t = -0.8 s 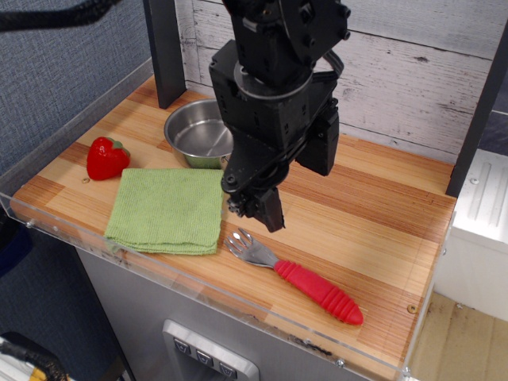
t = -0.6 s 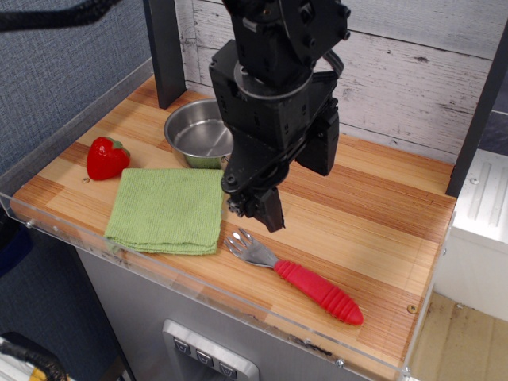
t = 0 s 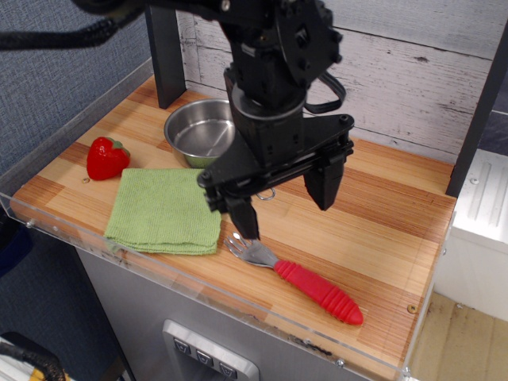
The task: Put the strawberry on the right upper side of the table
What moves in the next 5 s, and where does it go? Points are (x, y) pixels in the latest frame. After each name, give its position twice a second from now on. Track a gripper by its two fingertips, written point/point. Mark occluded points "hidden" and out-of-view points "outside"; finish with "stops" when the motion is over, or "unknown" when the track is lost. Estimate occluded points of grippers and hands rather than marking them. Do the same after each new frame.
red strawberry: (107, 158) (107, 158) (107, 158) (107, 158) (107, 158) (107, 158) (105, 158) (105, 157) (107, 140) (142, 106) (212, 70)
black robot gripper: (252, 238)/(325, 208) (216, 197)/(292, 202) (146, 152)/(204, 176) (99, 124)/(148, 152) (71, 104)/(119, 129) (69, 134)/(113, 156) (78, 153)/(119, 173) (85, 160)/(124, 177) (87, 145)/(127, 158) (123, 112)/(165, 121) (191, 78)/(237, 87)

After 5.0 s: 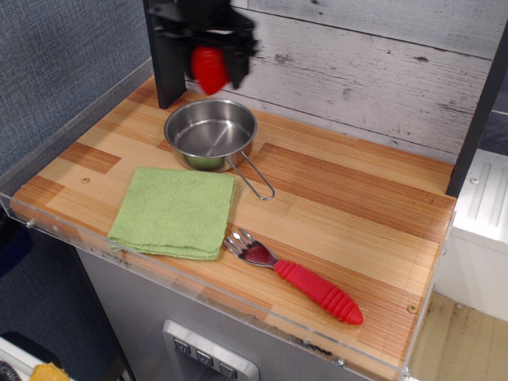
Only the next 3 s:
red strawberry: (212, 70) (289, 88) (349, 123) (377, 159) (381, 167) (384, 168) (387, 168)
black robot gripper: (191, 78)/(237, 87) (267, 94)/(312, 108) (326, 128)/(368, 146) (355, 165)/(394, 183) (356, 172)/(396, 191) (356, 164)/(398, 184) (361, 122)/(406, 142)

